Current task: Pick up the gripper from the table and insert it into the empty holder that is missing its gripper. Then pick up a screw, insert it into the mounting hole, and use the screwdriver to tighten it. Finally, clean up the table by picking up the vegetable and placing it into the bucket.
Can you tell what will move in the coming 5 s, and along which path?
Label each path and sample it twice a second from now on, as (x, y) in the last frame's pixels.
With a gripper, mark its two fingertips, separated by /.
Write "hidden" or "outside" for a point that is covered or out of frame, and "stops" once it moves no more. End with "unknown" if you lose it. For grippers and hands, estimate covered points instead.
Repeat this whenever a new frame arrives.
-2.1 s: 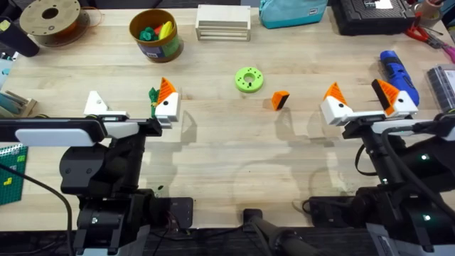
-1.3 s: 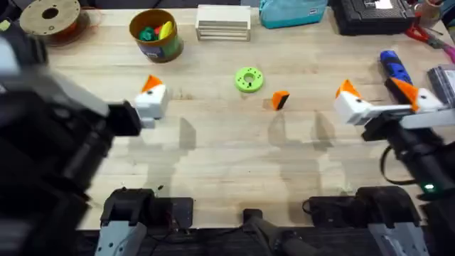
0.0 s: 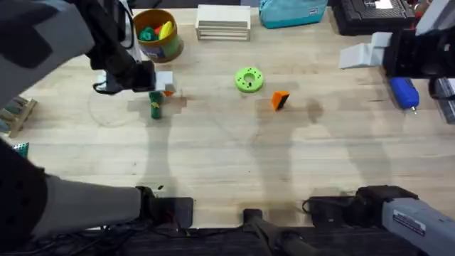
left gripper: (121, 92)/(170, 95) (128, 102)/(174, 107) (132, 101)/(162, 108) (117, 80)/(171, 82) (104, 49)/(173, 48) (109, 50)/(176, 50) (131, 89)/(191, 88) (155, 96)/(209, 114) (180, 97)/(230, 139) (187, 99)/(234, 146) (189, 100)/(235, 148)

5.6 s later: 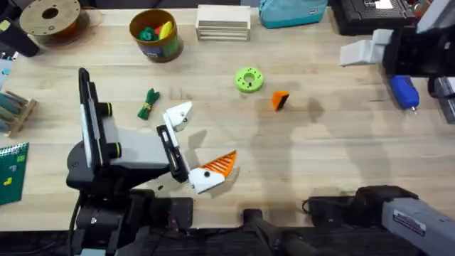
orange and black gripper finger: (280, 100) (280, 100) (280, 100) (280, 100) (280, 100) (280, 100) (284, 98) (276, 100) (259, 107) (242, 114) (225, 118)
right gripper: (343, 64)/(386, 64) (302, 80)/(337, 80) (262, 97)/(288, 96) (264, 98)/(289, 96) (267, 100)/(290, 97) (271, 99)/(287, 98) (281, 95)/(289, 95) (276, 95)/(282, 99) (260, 102)/(265, 108) (245, 109)/(250, 117) (231, 113)/(236, 120)

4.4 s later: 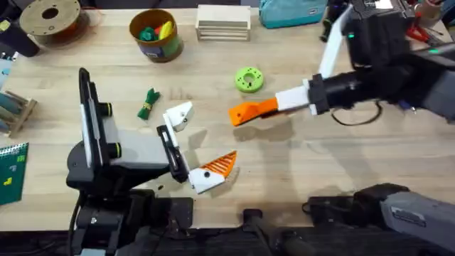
orange and black gripper finger: (245, 113) (229, 117) (212, 121) (209, 121) (208, 120) (208, 120) (207, 118) (207, 117) (203, 118) (200, 118) (197, 118)
right gripper: (248, 108)/(252, 116) (233, 112)/(238, 119) (219, 116)/(224, 123) (216, 116)/(222, 123) (215, 115)/(221, 122) (215, 114)/(221, 122) (214, 112)/(220, 119) (213, 111)/(219, 118) (209, 112)/(215, 119) (205, 112)/(211, 119) (202, 112)/(208, 119)

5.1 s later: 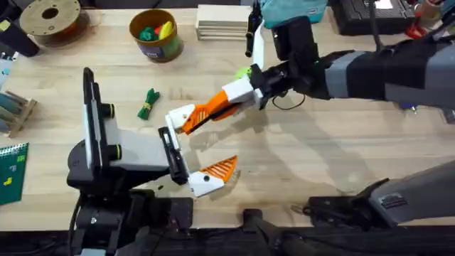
orange and black gripper finger: (197, 118) (190, 114) (191, 114) (193, 115) (188, 113) (186, 113) (187, 114) (187, 114) (187, 114) (188, 114) (193, 115)
left gripper: (194, 105)/(237, 156) (186, 100)/(232, 145) (186, 100)/(233, 146) (189, 102)/(235, 148) (185, 100)/(232, 142) (183, 98)/(231, 140) (183, 99)/(231, 141) (183, 98)/(231, 141) (184, 99)/(231, 140) (185, 100)/(232, 141) (189, 102)/(235, 147)
right gripper: (201, 112)/(207, 119) (193, 107)/(198, 114) (193, 106)/(198, 114) (195, 107)/(200, 114) (190, 102)/(196, 111) (189, 104)/(195, 112) (190, 105)/(196, 113) (190, 106)/(196, 114) (190, 105)/(196, 114) (191, 105)/(197, 113) (199, 105)/(204, 114)

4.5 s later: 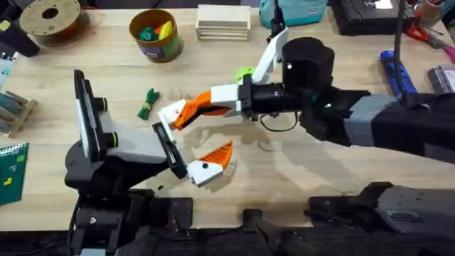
orange and black gripper finger: (188, 114) (193, 115) (195, 115) (183, 112) (182, 111) (184, 112) (190, 114) (195, 116) stops
left gripper: (185, 100)/(232, 141) (189, 102)/(235, 147) (191, 103)/(236, 150) (181, 98)/(230, 137) (179, 97)/(229, 135) (181, 97)/(230, 136) (200, 105)/(233, 144) (216, 112)/(236, 150) stops
right gripper: (191, 105)/(197, 113) (199, 105)/(204, 114) (202, 105)/(207, 114) (186, 102)/(192, 111) (184, 102)/(190, 111) (184, 103)/(191, 113) (185, 108)/(195, 119) (202, 96)/(212, 107) (223, 81)/(235, 90) (237, 74)/(257, 80) (255, 78)/(274, 82)

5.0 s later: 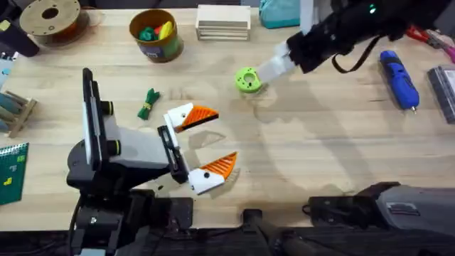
right gripper: (255, 78)/(274, 82) (245, 82)/(265, 84) (235, 87)/(256, 85) (229, 87)/(251, 85) (232, 91)/(253, 85) (237, 89)/(255, 83) (239, 88)/(254, 83) (241, 89)/(253, 84) (244, 90)/(252, 85) stops

